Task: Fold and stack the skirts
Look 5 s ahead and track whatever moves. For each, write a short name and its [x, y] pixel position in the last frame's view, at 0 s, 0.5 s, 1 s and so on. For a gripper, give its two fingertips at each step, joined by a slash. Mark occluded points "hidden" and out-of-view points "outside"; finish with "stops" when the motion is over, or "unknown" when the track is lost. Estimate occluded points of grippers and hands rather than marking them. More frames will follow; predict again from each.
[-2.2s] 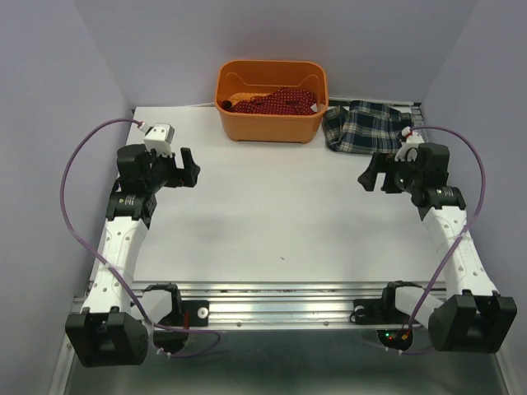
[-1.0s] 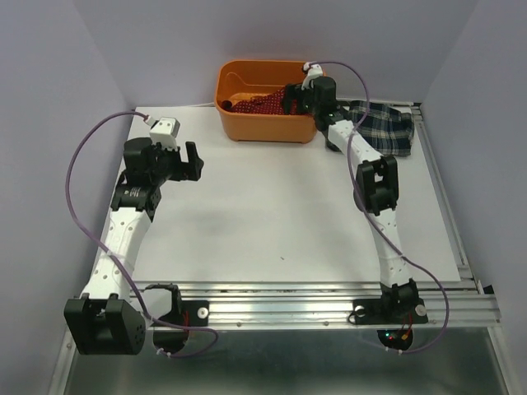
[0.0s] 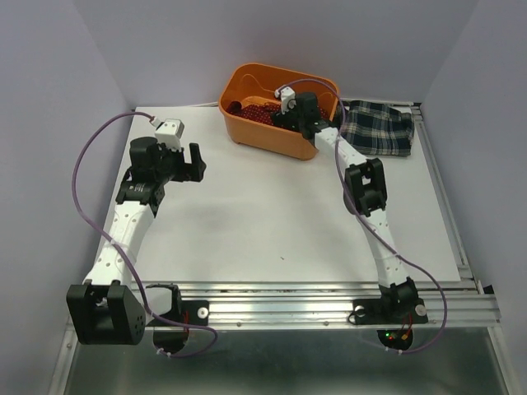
red polka-dot skirt: [276, 116] [276, 116] [278, 104] [285, 81] [307, 62] [315, 99] [322, 137] [346, 161] [349, 178] [338, 175] [319, 182]
orange plastic bin: [278, 110] [280, 111] [279, 111] [279, 111] [279, 111] [279, 111] [279, 111] [266, 97] [260, 96] [260, 101] [259, 101]
robot's left gripper: [178, 161]/[204, 165] [177, 161]/[204, 164] [177, 161]/[204, 164] [176, 159]/[203, 163] [178, 131]/[205, 144] [232, 102]/[245, 129] [255, 111]/[257, 133] [259, 122]/[259, 124] [256, 120]/[258, 126] [239, 95]/[252, 118] [178, 69]/[209, 93]
robot's right gripper: [273, 131]/[286, 122] [280, 129]/[280, 129] [284, 86]/[284, 86] [292, 37]/[292, 37] outside outside [370, 87]/[370, 87] [374, 93]/[374, 93] [367, 102]/[367, 102] [350, 108]/[350, 108] [319, 63]/[319, 63]

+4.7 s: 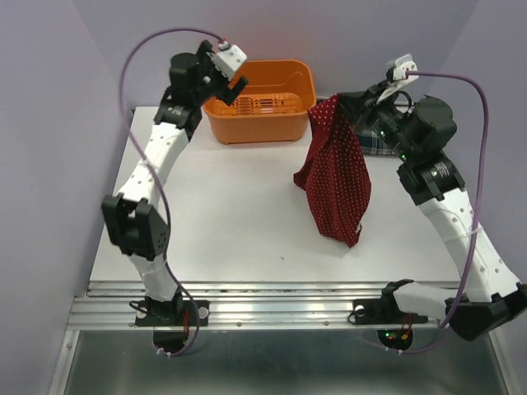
red polka-dot skirt: [336, 172] [308, 188] [293, 205] [295, 205] [294, 197] [292, 204] [296, 207] [293, 199] stops
robot's left gripper: [216, 59]/[239, 81] [190, 122]/[215, 145] [234, 187]/[241, 203] [245, 195]/[253, 213] [252, 165]/[264, 177] [247, 194]/[247, 194] [245, 166]/[245, 166] [242, 157]/[250, 162] [231, 181]/[241, 199] [251, 215]/[248, 236] [256, 212]/[253, 225]
robot's right gripper: [339, 92]/[339, 92] [332, 76]/[332, 76] [350, 185]/[350, 185] [349, 169]/[349, 169] [348, 175]/[348, 175] [349, 176]/[349, 176] [358, 159]/[358, 159] [344, 152]/[360, 150] [348, 188]/[360, 167] [339, 244]/[339, 224] [326, 238]/[325, 227]

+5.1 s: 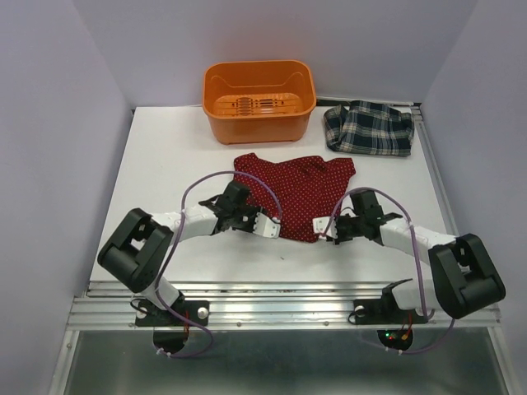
robot's left gripper: [255, 215]/[254, 222] [253, 222]/[253, 222] [245, 192]/[245, 192] [234, 174]/[239, 180] [234, 172]/[244, 176] [240, 186]/[250, 188] [241, 190]/[251, 191] [237, 190]/[247, 190] [239, 193]/[250, 194] [244, 203]/[255, 203] [238, 192]/[250, 191]
robot's right gripper: [324, 233]/[324, 230] [330, 217]/[330, 217] [326, 198]/[326, 198] [322, 183]/[329, 177] [332, 175]/[343, 175] [321, 201]/[330, 199] [324, 194]/[328, 193] [332, 183]/[332, 183] stops

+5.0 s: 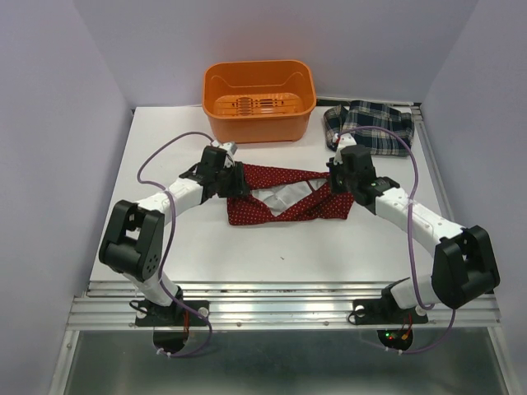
red polka-dot skirt: [287, 194] [287, 194] [291, 186] [289, 186] [284, 180] [274, 167] [271, 167] [273, 177] [275, 185] [278, 189] [278, 189]
robot's left gripper: [238, 192]/[250, 191] [245, 192]/[250, 191] [230, 176]/[232, 176] [224, 181]/[224, 181] [218, 145]/[218, 145] [190, 112]/[190, 112] [190, 162]/[190, 162] [213, 161]/[214, 161] [172, 134]/[196, 134] [196, 150]/[207, 153] [232, 157]/[242, 165]
robot's right gripper: [331, 180]/[331, 180] [330, 180]/[330, 180] [338, 167]/[338, 167] [337, 173]/[337, 173] [342, 148]/[342, 148] [356, 103]/[356, 103] [372, 139]/[372, 139] [335, 160]/[341, 158] [332, 118]/[359, 110] [336, 145]/[348, 141] [326, 170]/[337, 166]

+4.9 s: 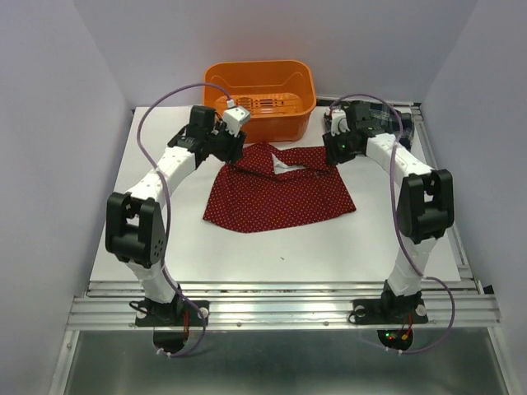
red polka-dot skirt: [278, 189] [278, 189] [265, 203] [260, 208] [260, 208] [261, 209] [260, 210] [259, 208] [255, 201] [251, 201] [244, 208]
robot's left gripper: [233, 149]/[242, 156] [223, 188]/[231, 195] [226, 175]/[228, 176] [212, 158]/[224, 164] [221, 193]/[231, 198] [223, 202]/[232, 206] [224, 206]/[232, 210] [224, 209]/[225, 209] [207, 195]/[207, 195] [201, 173]/[208, 179] [215, 195]/[220, 199]
robot's right gripper: [326, 164]/[334, 161] [338, 193]/[338, 193] [299, 242]/[300, 241] [293, 208]/[301, 203] [286, 210]/[296, 205] [278, 214]/[290, 209] [273, 217]/[284, 210] [285, 205]/[285, 205] [325, 179]/[329, 177] [315, 221]/[322, 218] [302, 253]/[303, 252]

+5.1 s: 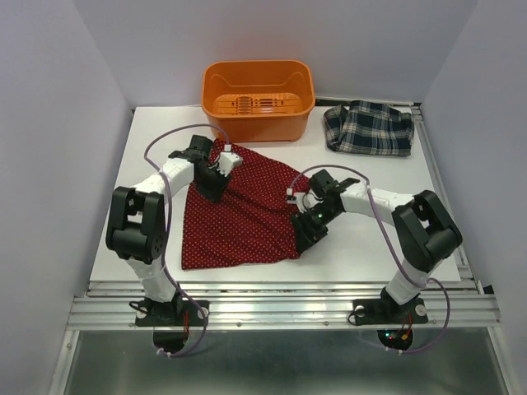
red polka-dot skirt: [242, 210] [242, 210] [242, 210] [244, 208] [251, 205] [250, 206] [250, 206] [241, 202] [232, 201] stops
robot's left gripper: [215, 198]/[220, 202] [215, 202]/[219, 206] [215, 201]/[219, 205] [216, 200]/[218, 202] [216, 197]/[221, 201] [220, 174]/[226, 180] [259, 207]/[263, 215] [228, 213]/[229, 214] [219, 188]/[224, 200] [245, 250]/[241, 267] [246, 250]/[243, 260]
robot's right gripper: [296, 254]/[304, 249] [322, 199]/[331, 194] [310, 191]/[318, 185] [310, 178]/[310, 178] [320, 157]/[321, 156] [320, 159]/[333, 152] [316, 173]/[323, 166] [317, 184]/[317, 184] [305, 200]/[310, 195] [310, 202]/[319, 191] [315, 208]/[323, 192]

